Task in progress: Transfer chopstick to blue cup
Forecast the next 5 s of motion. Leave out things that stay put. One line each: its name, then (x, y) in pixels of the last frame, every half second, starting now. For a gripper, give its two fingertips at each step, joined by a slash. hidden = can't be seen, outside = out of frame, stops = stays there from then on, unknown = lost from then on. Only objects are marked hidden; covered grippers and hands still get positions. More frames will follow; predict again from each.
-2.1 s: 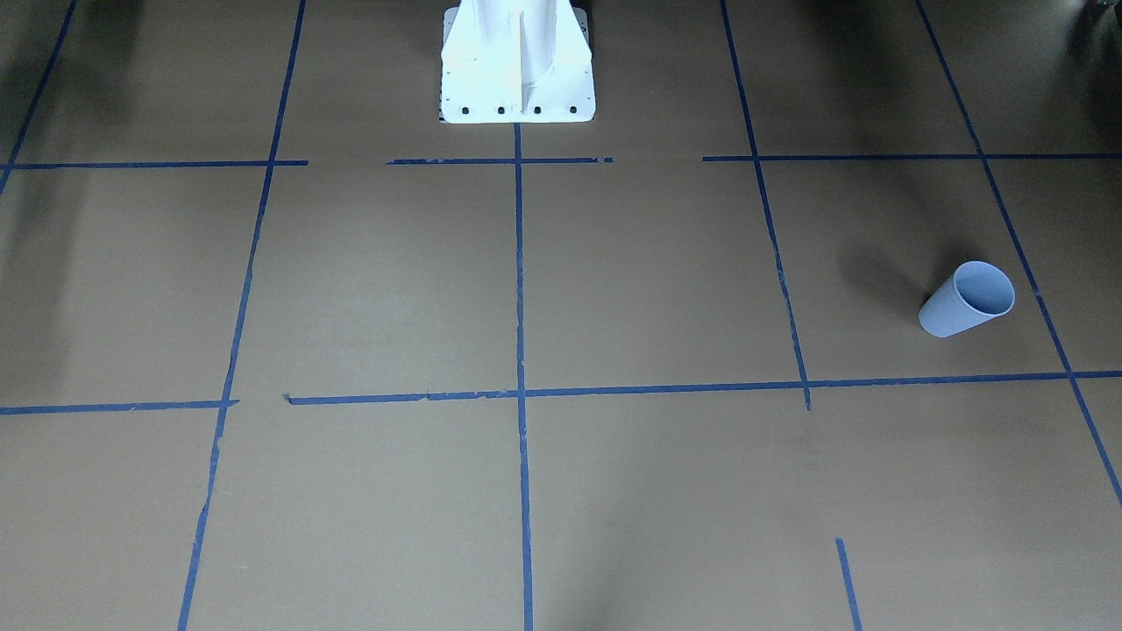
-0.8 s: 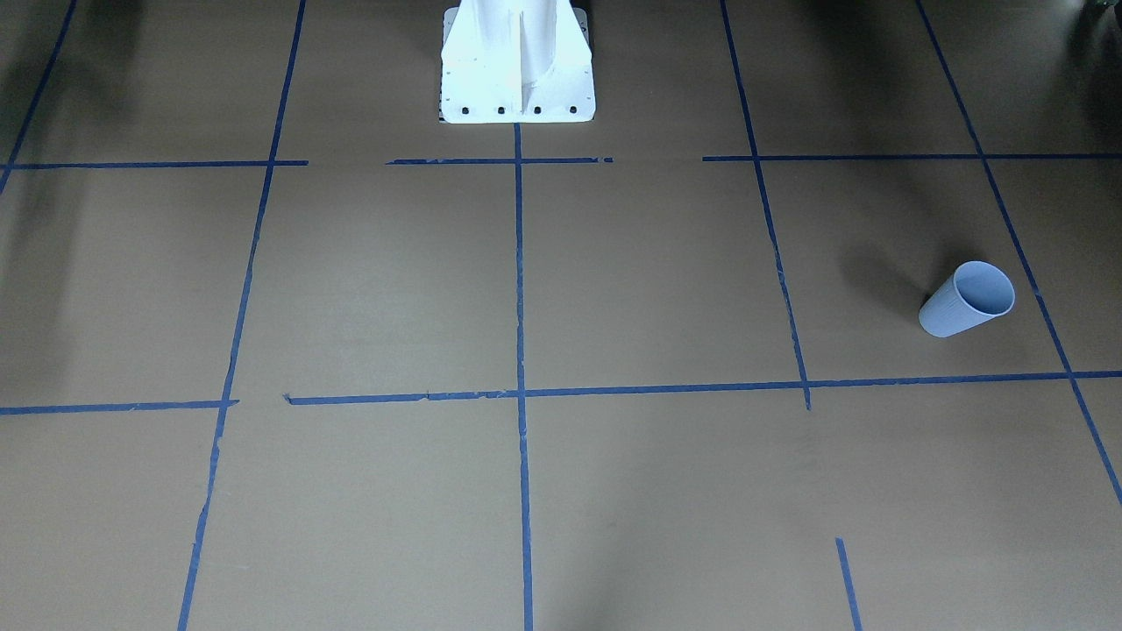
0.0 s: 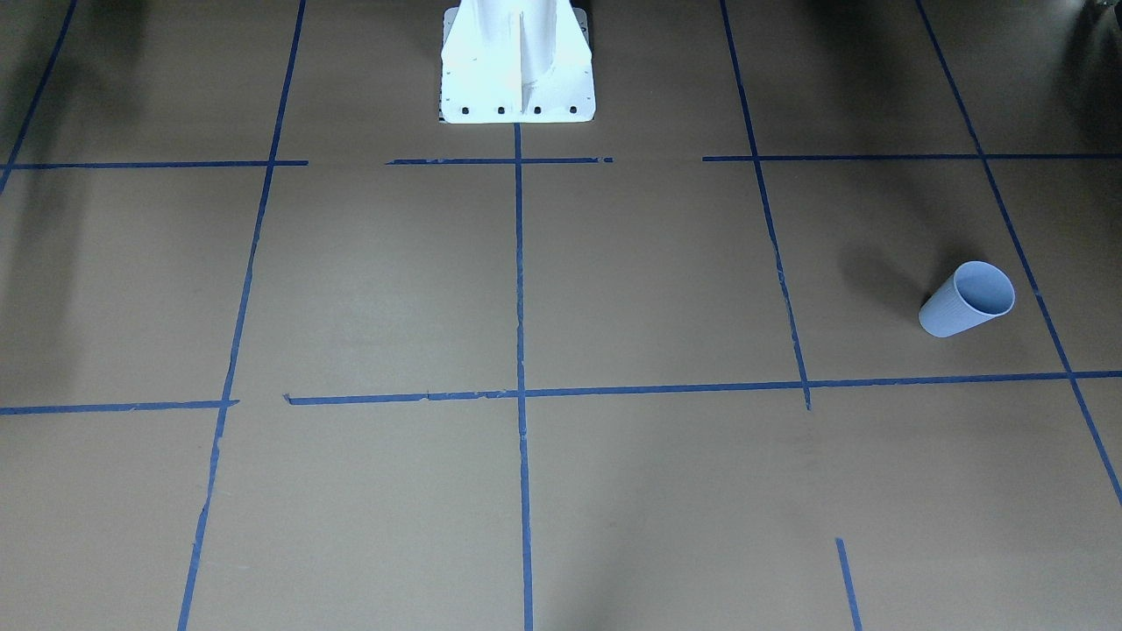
blue cup: (966, 298) (966, 298) (966, 298) (949, 303) (859, 326) (709, 305) (559, 284) (533, 279) stops
robot's left gripper: outside (1094, 278)/(1031, 274) (1057, 296)/(997, 292) (1015, 312)/(975, 308) (869, 335)/(866, 335) (638, 310)/(635, 310) (561, 286)/(558, 286) (551, 277)/(545, 277) (566, 265)/(523, 263) (675, 271)/(606, 268) (736, 285)/(670, 288)

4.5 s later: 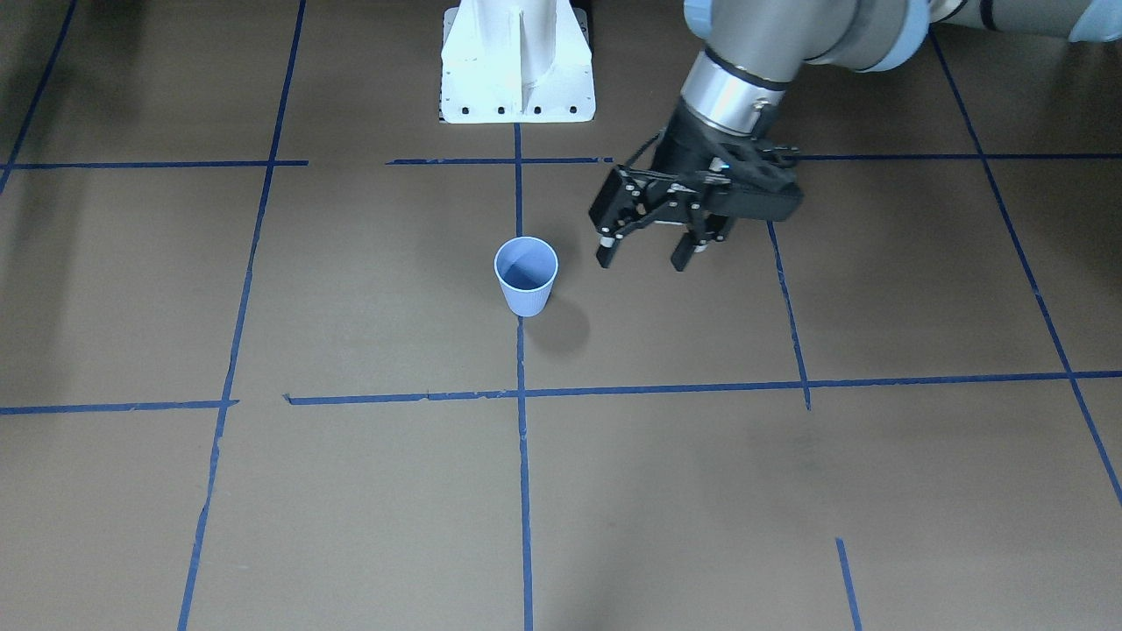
robot's left gripper: (670, 269)/(601, 266) (735, 285)/(669, 288) (740, 284)/(674, 287) (740, 283)/(675, 286) (741, 283)/(676, 286) (741, 283)/(676, 286) (739, 279)/(674, 282) (738, 277)/(673, 279) (743, 275)/(678, 277) (753, 278)/(689, 281) (756, 280)/(693, 284)
robot's right gripper: outside outside outside outside outside outside outside outside outside outside (370, 280)/(363, 283)

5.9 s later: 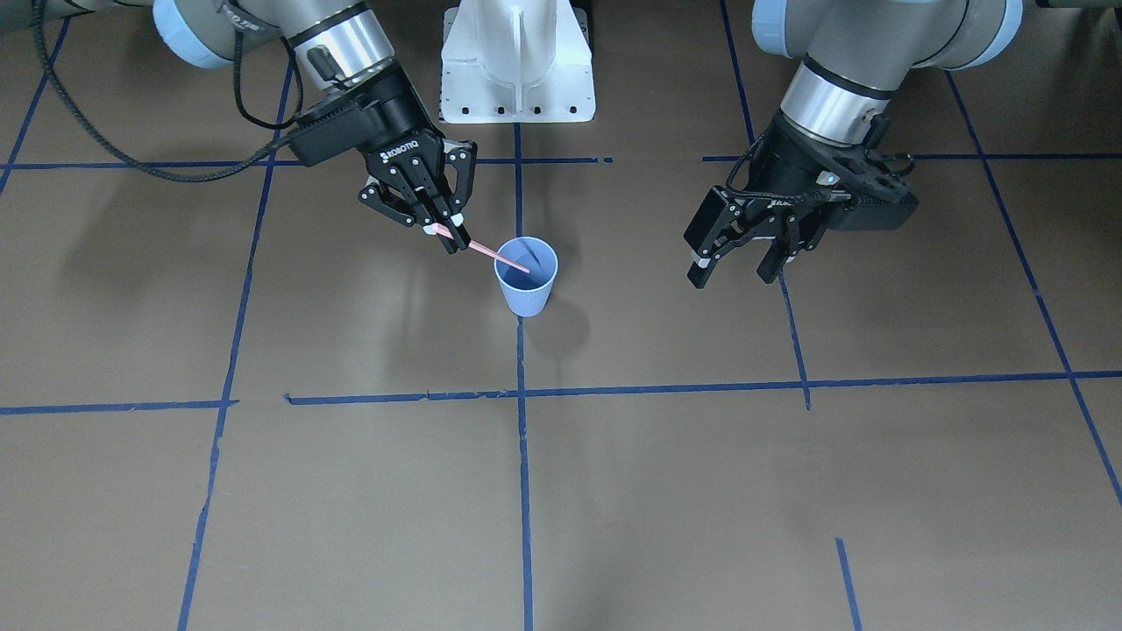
pink chopstick: (482, 249) (499, 246) (503, 253) (505, 262) stops
robot's left gripper: (757, 282)/(694, 286) (757, 282)/(694, 286) (770, 283)/(707, 288) (872, 293)/(804, 293) (1060, 286)/(983, 278) outside outside outside outside outside outside
robot's right gripper: (463, 246)/(457, 248) (488, 233)/(480, 235) (490, 216)/(443, 229) (302, 226)/(220, 242) outside outside outside outside outside outside outside

